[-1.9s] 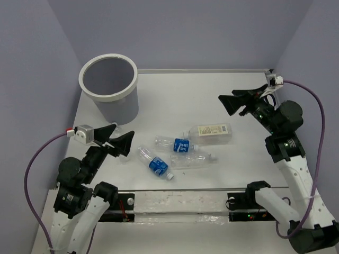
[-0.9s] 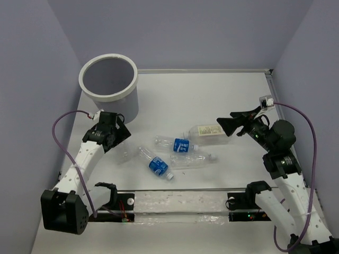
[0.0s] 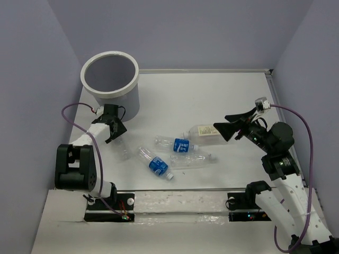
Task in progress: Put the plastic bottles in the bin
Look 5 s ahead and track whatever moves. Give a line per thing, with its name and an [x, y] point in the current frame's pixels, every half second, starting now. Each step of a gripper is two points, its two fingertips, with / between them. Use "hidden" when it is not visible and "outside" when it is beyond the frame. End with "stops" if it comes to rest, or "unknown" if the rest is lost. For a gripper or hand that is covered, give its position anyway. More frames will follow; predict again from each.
clear unlabelled bottle: [120, 142] [120, 137] [107, 102] hidden hidden [117, 97] stops
blue-label bottle: [155, 162] [155, 162] [155, 162] [155, 162] [155, 162] [155, 162] [154, 163] [149, 145] [141, 89] [129, 58] [123, 80]
robot's left gripper: [112, 139]/[121, 133] [114, 137]/[125, 130] [101, 99]/[113, 92] [84, 47]/[96, 38] [85, 62]/[102, 51] [90, 66]/[108, 57] [97, 107]/[115, 103] [99, 121]/[117, 117] [102, 123]/[119, 119] [126, 132]/[140, 130] [144, 146]/[154, 141]
robot's right gripper: [214, 123]/[224, 116] [213, 123]/[223, 116] [194, 135]/[202, 128] [164, 149]/[174, 138] [149, 140]/[160, 129] [138, 150]/[149, 137] [138, 155]/[146, 144] [131, 143]/[139, 132] [132, 42]/[149, 36] [123, 37]/[138, 32] [120, 56]/[137, 47]

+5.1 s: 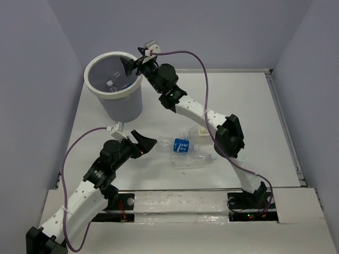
blue-label bottle: [176, 144] [176, 144] [176, 144] [176, 144] [176, 143] [173, 142] [172, 141] [174, 140] [173, 140] [169, 140] [159, 129]
clear unlabelled bottle: [193, 160] [193, 160] [193, 160] [193, 160] [192, 162] [195, 166] [195, 167] [195, 165] stops
robot's left gripper: [145, 145]/[156, 140] [151, 141]/[165, 138] [156, 152]/[167, 143] [160, 147]/[172, 137] [158, 142]/[171, 132] [161, 133]/[169, 127] [161, 130]/[167, 126] [158, 131]/[173, 123] [160, 131]/[173, 125] [158, 132]/[168, 127] [147, 121]/[158, 116]
robot's right gripper: [121, 57]/[138, 48] [172, 94]/[185, 87] [190, 140]/[202, 133] [187, 150]/[197, 142] [183, 154]/[192, 145] [182, 156]/[191, 147] [184, 159]/[195, 151] [195, 157]/[209, 155] [199, 157]/[215, 158] [195, 152]/[210, 156] [192, 152]/[204, 157]

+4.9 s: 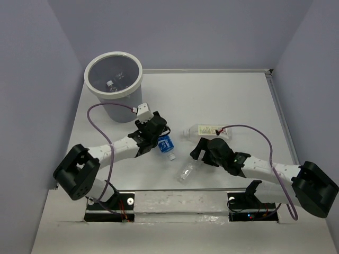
blue-label bottle: [163, 139] [149, 105] [112, 65] hidden [109, 92] stops
clear unlabelled bottle: [193, 165] [196, 164] [197, 160] [193, 157] [177, 123] [152, 76] [130, 65] [127, 77] [128, 84] stops
robot's left gripper: [151, 127]/[162, 122] [131, 88]/[144, 81] [79, 49]/[90, 38] [74, 53]/[90, 40] [77, 50]/[97, 37] [102, 107]/[120, 104] [120, 127]/[135, 125] [127, 125]/[142, 125] [180, 127]/[195, 135] [210, 115]/[220, 130] [213, 126]/[219, 141]
robot's right gripper: [191, 153]/[205, 157] [196, 152]/[205, 156] [197, 150]/[206, 152] [194, 146]/[202, 146] [178, 113]/[188, 111] [153, 63]/[165, 59] [120, 48]/[134, 43] [127, 64]/[143, 56] [217, 91]/[233, 93] [254, 105]/[269, 109] [243, 109]/[259, 110]

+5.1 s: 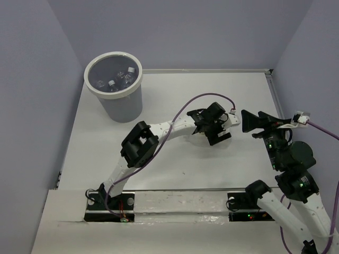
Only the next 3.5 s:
large bottle with cream label: [209, 135] [207, 135] [175, 85] [114, 51] [108, 58] [113, 77] stops
robot's left gripper: [212, 127]/[218, 142] [208, 127]/[214, 139] [169, 73]/[183, 81] [102, 44]/[119, 41] [95, 52]/[110, 47] [96, 65]/[114, 59] [92, 57]/[111, 56] [101, 112]/[120, 120]
robot's right gripper: [242, 109]/[258, 110] [239, 110]/[254, 110] [239, 112]/[253, 110] [220, 114]/[232, 112] [215, 114]/[227, 111] [213, 113]/[224, 110] [209, 114]/[218, 111] [232, 111]/[244, 103]

